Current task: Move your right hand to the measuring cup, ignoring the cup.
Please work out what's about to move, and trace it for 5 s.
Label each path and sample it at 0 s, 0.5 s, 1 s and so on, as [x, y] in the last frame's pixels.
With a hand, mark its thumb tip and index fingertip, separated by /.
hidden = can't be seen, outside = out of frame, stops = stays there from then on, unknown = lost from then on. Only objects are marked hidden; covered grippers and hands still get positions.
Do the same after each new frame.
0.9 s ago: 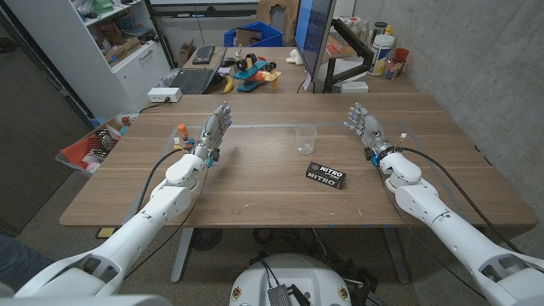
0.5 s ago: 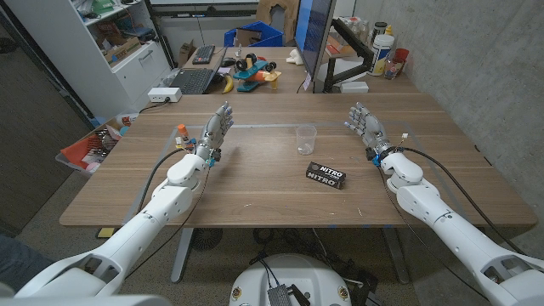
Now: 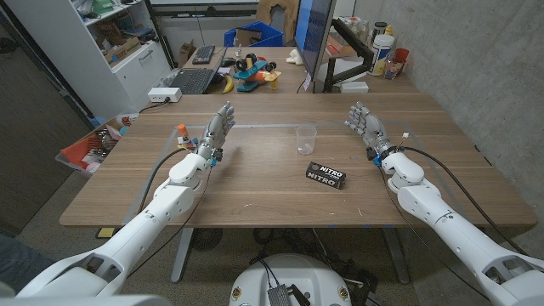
right robot hand: [345, 122]/[358, 102] [345, 121]/[356, 102] [342, 118]/[354, 99] [339, 116]/[350, 97] [336, 111]/[347, 94] [333, 107]/[343, 92] [331, 106]/[339, 90] [329, 104]/[336, 88] [327, 101]/[332, 87] [324, 101]/[327, 87] [321, 100]/[321, 88]

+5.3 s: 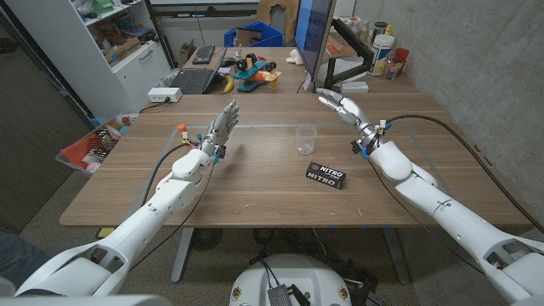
right robot hand: [319, 99]/[318, 89] [314, 101]/[314, 90] [310, 103]/[310, 91] [305, 106]/[306, 93] [301, 109]/[302, 95] [297, 112]/[298, 97] [292, 114]/[295, 99] [289, 118]/[293, 102] [287, 122]/[291, 106] [284, 126]/[289, 109] [283, 128]/[287, 111]

